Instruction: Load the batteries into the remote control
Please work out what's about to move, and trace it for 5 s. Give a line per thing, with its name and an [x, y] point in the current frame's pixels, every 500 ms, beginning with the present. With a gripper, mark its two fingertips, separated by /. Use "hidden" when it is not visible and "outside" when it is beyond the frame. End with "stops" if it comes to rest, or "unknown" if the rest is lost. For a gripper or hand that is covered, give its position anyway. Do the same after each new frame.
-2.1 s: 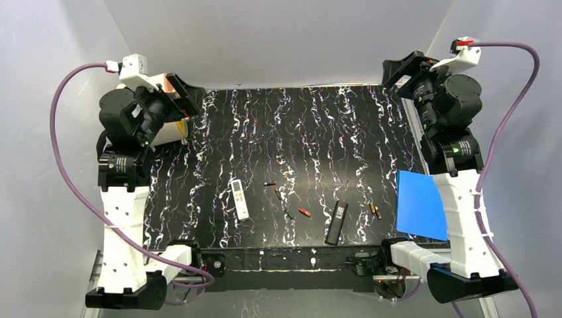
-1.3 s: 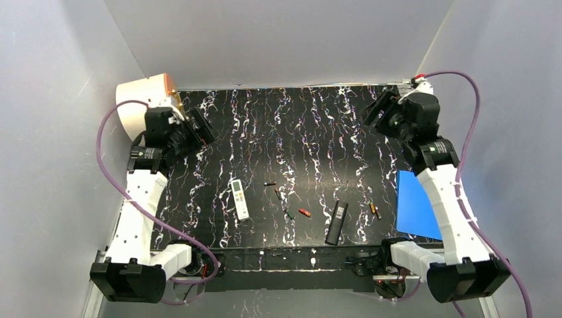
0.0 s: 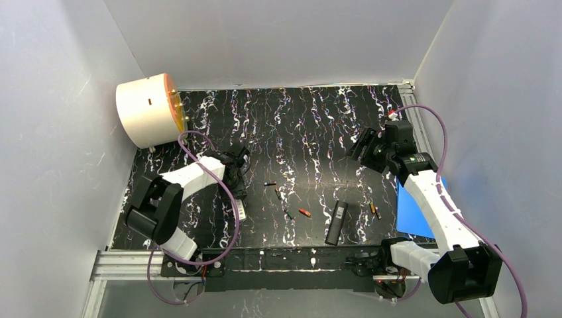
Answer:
white remote control: [238, 199] [238, 199] [255, 177] [285, 131] [293, 117] [289, 114] [283, 121] [275, 133] [275, 129] [274, 117] [272, 107]
white battery cover: hidden hidden hidden [287, 150] [293, 138] [291, 135] [289, 140] hidden hidden hidden [285, 123]
robot's left gripper: [230, 202]/[239, 200] [230, 202]/[240, 199] [245, 183]/[254, 182] [291, 125]/[296, 124] [297, 116]/[300, 115] [293, 107]/[298, 105] [273, 123]/[287, 117] [276, 136]/[284, 131] [284, 138]/[287, 136] [282, 115]/[285, 113] [272, 101]/[274, 98]
robot's right gripper: [347, 154]/[362, 162] [347, 154]/[362, 162] [340, 152]/[355, 160] [302, 134]/[310, 137] [287, 129]/[289, 127] [283, 124]/[283, 122] [280, 141]/[287, 136] [282, 152]/[290, 145] [278, 155]/[287, 147] [283, 135]/[297, 130] [294, 112]/[300, 119]

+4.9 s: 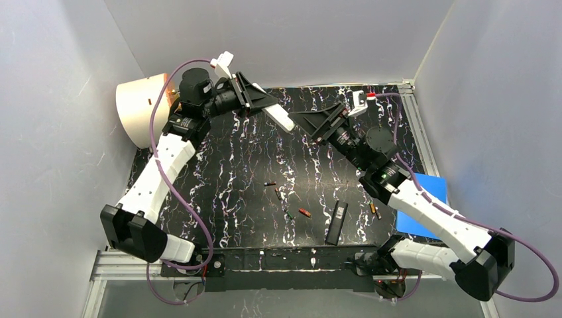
white remote control: [273, 107] [265, 105] [265, 104] [266, 107] [267, 111] [269, 115] [262, 130] [254, 145] [248, 159] [251, 155] [253, 151]
white battery cover: [286, 123] [278, 119] [279, 119] hidden hidden hidden hidden hidden [273, 176] hidden hidden
robot's left gripper: [275, 101]/[277, 99] [269, 98]/[270, 96] [269, 97]/[270, 94] [269, 104]/[271, 101] [264, 107]/[265, 104] [260, 104]/[262, 101] [261, 115]/[264, 112] [249, 143]/[253, 141] [250, 154]/[254, 153] [255, 149]/[258, 151] [259, 146]/[260, 149]
robot's right gripper: [290, 112]/[296, 118] [276, 110]/[282, 119] [269, 104]/[270, 109] [274, 112]/[273, 115] [274, 117]/[274, 121] [276, 106]/[277, 115] [278, 125]/[282, 137] [289, 147]/[300, 152] [289, 183]/[302, 179] [285, 188]/[298, 182] [271, 193]/[282, 188]

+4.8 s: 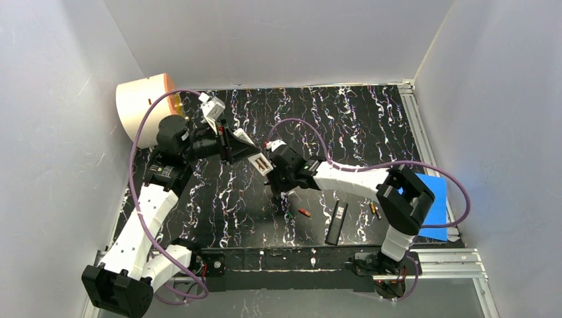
white remote control: [254, 152] [252, 150] [253, 150] [258, 152] [263, 155] [270, 153] [276, 147] [278, 143] [279, 142] [279, 136] [279, 129]
robot's left gripper: [259, 145]/[260, 148] [259, 147]/[260, 150] [254, 140]/[257, 142] [250, 143]/[253, 145] [254, 150]/[257, 150] [276, 144]/[278, 144] [281, 144]/[282, 142] [283, 139]/[285, 137] [284, 138]/[285, 136] [284, 134]/[285, 132] [285, 126]/[285, 125]
robot's right gripper: [273, 190]/[285, 184] [273, 195]/[283, 189] [274, 193]/[279, 190] [276, 192]/[277, 191] [284, 171]/[285, 170] [279, 147]/[280, 147] [278, 148]/[279, 147] [279, 147]/[281, 147] [275, 150]/[283, 146] [276, 137]/[291, 133] [285, 127]/[299, 129]

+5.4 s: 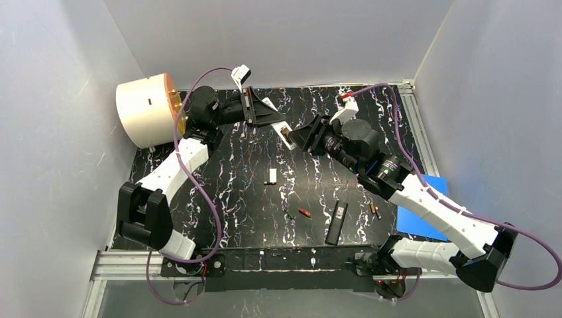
white remote control: [279, 124] [279, 122] [279, 121] [279, 119] [277, 118] [272, 129] [268, 140] [263, 150] [252, 152] stops
black and copper battery: [286, 136] hidden hidden hidden hidden hidden hidden [269, 161] [258, 162] stops
robot's left gripper: [286, 118]/[286, 117] [286, 116]/[286, 115] [286, 111]/[286, 110] [285, 113]/[286, 111] [284, 112]/[285, 110] [285, 113]/[286, 111] [272, 133]/[273, 132] [264, 144]/[266, 144] [246, 142]/[250, 142] [246, 148]/[249, 147] [249, 147]/[252, 147]
robot's right gripper: [290, 132]/[299, 133] [289, 131]/[300, 132] [285, 122]/[301, 128] [278, 123]/[288, 132] [281, 124]/[286, 130] [284, 119]/[293, 128] [313, 142]/[332, 145] [301, 189]/[316, 183] [291, 207]/[300, 202] [302, 209]/[311, 203] [304, 215]/[311, 209]

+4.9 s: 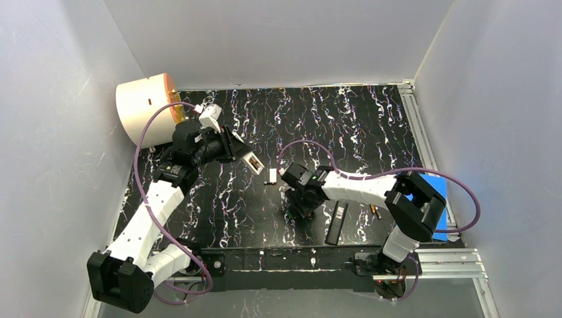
white remote control: [247, 154] [253, 154] [250, 162] [246, 164] [241, 155] [233, 140] [229, 141] [229, 141] [229, 141] [230, 142] [246, 148]
black and copper battery: [254, 163] [260, 165] [258, 174] [254, 175] [248, 165] [240, 150] [236, 149] [236, 151] [236, 151] [237, 152] [252, 158]
red and orange battery: [305, 213] hidden hidden [310, 200] [311, 198] [310, 200] hidden hidden hidden hidden hidden
robot's left gripper: [247, 147]/[251, 147] [255, 146]/[258, 146] [254, 153]/[257, 154] [251, 163]/[253, 163] [243, 150]/[247, 150] [232, 132]/[236, 132] [229, 132]/[234, 133] [229, 133]/[233, 134] [229, 133]/[233, 134] [229, 134]/[233, 134] [243, 141]/[246, 141]
robot's right gripper: [304, 214]/[312, 208] [307, 208]/[308, 207] [309, 197]/[311, 198] [305, 192]/[316, 199] [302, 182]/[312, 174] [314, 194]/[316, 181] [313, 201]/[312, 187] [308, 197]/[308, 191] [306, 195]/[308, 188] [307, 193]/[307, 192] [307, 174]/[307, 173]

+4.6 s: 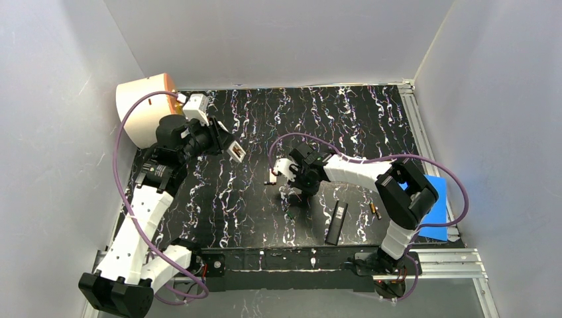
white remote control: [230, 142] [251, 151] [273, 159] [279, 160] [280, 160] [281, 159] [282, 158] [283, 153] [287, 131] [287, 121] [285, 115]
black and copper battery: [237, 152] [258, 160] [279, 169] [285, 170] [286, 169] [287, 168] [289, 168] [291, 167] hidden hidden hidden
robot's left gripper: [230, 135]/[234, 135] [251, 144]/[254, 143] [275, 153]/[278, 152] [284, 157]/[285, 155] [286, 157]/[288, 155] [287, 154]/[288, 152] [287, 155]/[289, 152] [288, 151]/[290, 149] [292, 126]/[292, 122] [291, 113]/[291, 108] [290, 109]/[289, 104]
robot's right gripper: [307, 192]/[308, 191] [302, 164]/[303, 163] [295, 164]/[296, 163] [291, 171]/[293, 170] [290, 172]/[291, 172] [289, 170]/[293, 169] [290, 166]/[295, 164] [284, 151]/[300, 148] [292, 128]/[308, 134] [297, 117]/[304, 127] [305, 108]/[304, 117]

